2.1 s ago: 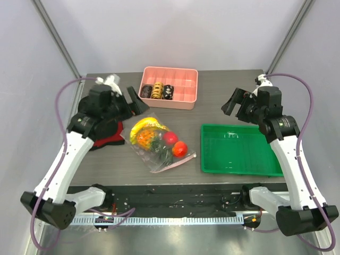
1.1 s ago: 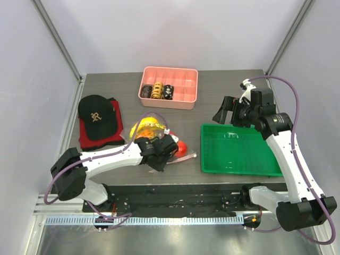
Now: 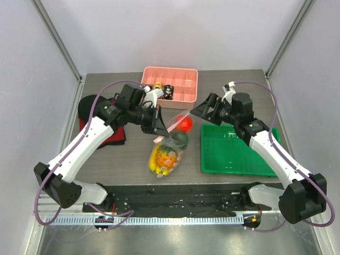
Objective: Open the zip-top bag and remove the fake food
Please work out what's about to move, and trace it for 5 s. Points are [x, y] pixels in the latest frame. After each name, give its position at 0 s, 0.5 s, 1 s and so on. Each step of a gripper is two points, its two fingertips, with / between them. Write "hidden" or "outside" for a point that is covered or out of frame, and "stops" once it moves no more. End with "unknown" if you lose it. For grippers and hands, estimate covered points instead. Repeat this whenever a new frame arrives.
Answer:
clear zip-top bag: [170, 145] [171, 143] [178, 137] [179, 138] [177, 138] [171, 138] [165, 141] stops
orange-red fake fruit: [184, 124] [183, 122] [182, 117] hidden [183, 121] [179, 123] [175, 129] [177, 132] stops
fake pineapple: [167, 155] [169, 154] [177, 148] [179, 148] [178, 148] [171, 150] [164, 153] [168, 154] stops
red fake apple: [177, 129] [178, 127] [179, 121] hidden [179, 125] hidden [176, 135] [180, 138] stops
yellow fake bananas: [157, 159] [160, 158] [171, 152] [173, 152] [173, 152] [171, 154] [171, 157] [176, 158] stops
dark green fake avocado: [180, 139] [181, 139] [185, 137] [187, 138] [186, 138] [178, 140] [170, 146] [172, 148] stops
robot's left gripper: [169, 135]/[169, 135] [168, 134]/[168, 134] [164, 114]/[178, 123] [182, 116]/[191, 124] [187, 117]/[187, 117] [172, 116]/[172, 116] [174, 122]/[174, 122] [175, 123]/[175, 123] [170, 112]/[174, 114] [183, 114]/[186, 116] [186, 115]/[186, 115]
robot's right gripper: [192, 111]/[202, 116] [188, 114]/[190, 116] [188, 105]/[189, 106] [188, 108]/[189, 109] [187, 108]/[188, 109] [185, 108]/[198, 108] [183, 117]/[188, 110] [181, 120]/[183, 113] [181, 120]/[181, 120] stops

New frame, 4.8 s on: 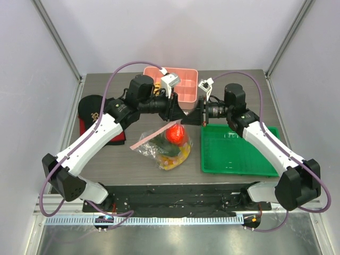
clear zip-top bag: [166, 143] [166, 143] [166, 138] [168, 132] [164, 133] [164, 133] [164, 133] [164, 131] [168, 129] [170, 129] [170, 132]
orange-red fake fruit: [175, 133] [174, 131] [172, 127] [173, 120] [170, 123] [171, 123] [170, 124] [167, 122] [172, 118] [175, 116] [177, 115]
fake pineapple: [167, 154] [167, 154] [164, 151] [164, 145] [163, 146] [163, 146] [163, 146] [164, 146] [166, 144] [167, 143] [169, 142]
red fake apple: [179, 138] [180, 137] [177, 133] [177, 126] [175, 127] [175, 127] [175, 127] [173, 125] [170, 122] [169, 121] [168, 120]
yellow fake bananas: [177, 157] [177, 157] [172, 154] [171, 150] [172, 149] [172, 149] [172, 149] [169, 148] [164, 146] [160, 146] [159, 147]
dark green fake avocado: [171, 149] [169, 148] [170, 144] [171, 137] [168, 139] [168, 140] [168, 140] [168, 138] [175, 133] [178, 130] [176, 132]
robot's left gripper: [184, 114]/[186, 115] [181, 117]/[181, 117] [151, 138]/[152, 138] [142, 138]/[153, 145] [167, 108]/[173, 110] [163, 109]/[167, 111] [166, 116]/[166, 116] [162, 113]/[162, 113] [169, 110]/[169, 110] stops
robot's right gripper: [181, 122]/[181, 122] [180, 119]/[180, 119] [188, 109]/[188, 109] [183, 106]/[183, 106] [180, 110]/[180, 110] [180, 110]/[180, 110] [180, 111]/[180, 111] [174, 103]/[177, 102] [185, 101]/[200, 104] [176, 111]/[181, 111] [171, 118]/[184, 120]

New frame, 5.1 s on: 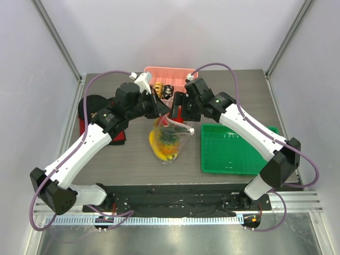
orange-red fake fruit: [177, 115] [176, 114] [176, 113] [178, 114] [182, 116] [184, 113] [200, 120] [216, 140] [214, 141] [221, 137] [234, 138]
yellow fake bananas: [159, 147] [158, 147] [158, 149] [159, 149] [165, 149] [172, 147] stops
robot's left gripper: [171, 109]/[171, 109] [169, 111]/[169, 111] [173, 114]/[173, 114] [172, 112]/[172, 112] [176, 109]/[176, 109] [167, 114]/[167, 114] [163, 115]/[163, 115] [165, 115]/[165, 115] [168, 117]/[168, 117] stops
robot's right gripper: [170, 117]/[184, 119] [168, 115]/[185, 118] [168, 114]/[182, 115] [169, 115]/[184, 116] [174, 110]/[189, 114] [171, 110]/[185, 115] [210, 107]/[225, 115] [207, 138]/[221, 142] [204, 137]/[222, 143] [204, 121]/[224, 126] [178, 110]/[191, 110]

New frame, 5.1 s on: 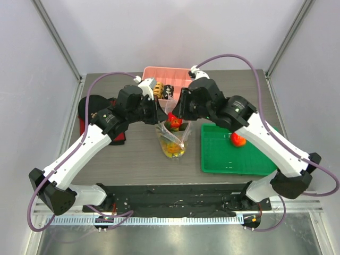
clear zip-top bag: [174, 129] [174, 130] [173, 130] [174, 130] [174, 130] [173, 126] [174, 127] [173, 125] [171, 116] [164, 113] [163, 117]
fake pineapple: [173, 141] [173, 141] [172, 142] [172, 141] [174, 137] [172, 126] [172, 117] [171, 104] [169, 90] [164, 97] [178, 103]
red fake apple: [174, 120] [174, 120] [174, 122] hidden [179, 118] [178, 121] [178, 128] [177, 127] [172, 116] [163, 114] [167, 126]
yellow fake bananas: [173, 148] [173, 148] [173, 148] [175, 148] [179, 147] [175, 143] [178, 143] [177, 141] [172, 129] [162, 123] [163, 124]
dark green fake avocado: [181, 130] [181, 130] hidden hidden hidden hidden [167, 140] [168, 138] [168, 131] [159, 127] [158, 130]
robot's left gripper: [168, 117]/[168, 117] [168, 116]/[168, 116] [166, 116]/[166, 116] [165, 116]/[165, 116] [158, 115]/[158, 115] [164, 122]/[164, 122] [161, 121]/[161, 121] [162, 121]/[162, 121] [162, 112]/[162, 112] [157, 110]/[157, 110] [147, 110]/[147, 110]
robot's right gripper: [174, 111]/[179, 112] [171, 124]/[180, 124] [164, 128]/[177, 127] [167, 124]/[167, 124] [175, 121]/[175, 121] [175, 107]/[175, 107] [179, 105]/[179, 105] [172, 84]/[172, 84] [179, 71]/[179, 71] [164, 83]/[164, 83] [178, 105]/[179, 105]

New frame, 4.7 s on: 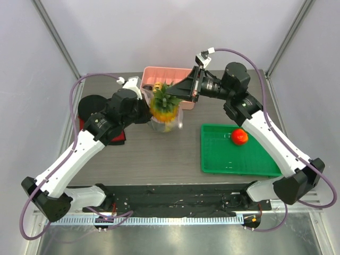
clear zip-top bag: [164, 113] [162, 119] [163, 120] [165, 121] [166, 121] [167, 121] [167, 122] [167, 122] stops
fake pineapple: [164, 105] [186, 102] [213, 134] [220, 143] [220, 141] [220, 136] stops
yellow fake bananas: [165, 121] [162, 125] [164, 125] [165, 126] [165, 127] [166, 128] [166, 129] [166, 131] [166, 133] stops
dark green fake avocado: [159, 125] [158, 133] [158, 134] [158, 135] [159, 136] [159, 136] [159, 136] [160, 137] [160, 137] stops
robot's left gripper: [153, 112]/[153, 112] [148, 110]/[148, 110] [154, 114]/[154, 114] [157, 116]/[157, 116] [159, 117]/[159, 117] [160, 117]/[160, 117] [162, 116]/[162, 116] [162, 115]/[162, 115] [161, 117]/[161, 117] [161, 119]/[161, 119] [159, 121]/[159, 121]
robot's right gripper: [166, 92]/[166, 93] [190, 89]/[190, 89] [220, 116]/[220, 116] [225, 133]/[225, 133] [217, 118]/[230, 123] [197, 97]/[212, 100] [169, 109]/[173, 109] [165, 116]/[168, 116] [165, 118]/[169, 118] [166, 128]/[173, 128] [160, 125]/[175, 123]

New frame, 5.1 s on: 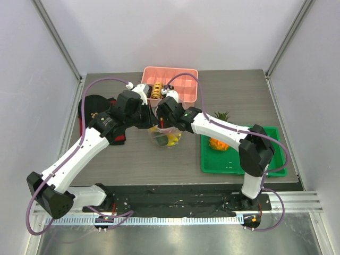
clear zip-top bag: [166, 124] [165, 123] [163, 121] [164, 122] [165, 124] [164, 125] [170, 130] [176, 133] [175, 125] [171, 124] [169, 124]
red fake apple: [166, 123] [163, 124] [161, 123] [162, 123] [168, 121] [167, 119] [170, 119] [169, 119] [156, 102] [164, 104] [221, 118]
yellow fake bananas: [166, 134] [166, 133] [164, 132] [166, 132] [164, 134] [162, 134] [168, 145] [179, 145] [177, 137] [177, 133] [176, 134]
dark green fake avocado: [162, 139] [162, 136] [161, 134] [162, 134] [161, 137] [158, 137] [166, 142] [173, 145] [180, 134] [174, 138] [174, 138]
robot's left gripper: [158, 121]/[158, 121] [157, 125]/[157, 125] [154, 127]/[154, 127] [154, 127]/[154, 127] [155, 122]/[155, 122] [157, 118]/[157, 118] [155, 115]/[155, 115] [156, 113]/[156, 113] [159, 119]/[159, 119] [152, 114]/[152, 114] [151, 114]/[151, 114]
robot's right gripper: [159, 124]/[174, 122] [157, 125]/[172, 121] [153, 124]/[169, 120] [156, 123]/[169, 119] [160, 123]/[175, 119] [158, 122]/[174, 120] [164, 129]/[179, 125] [164, 125]/[179, 120] [149, 102]/[165, 103] [157, 107]/[169, 106] [214, 116]/[231, 122]

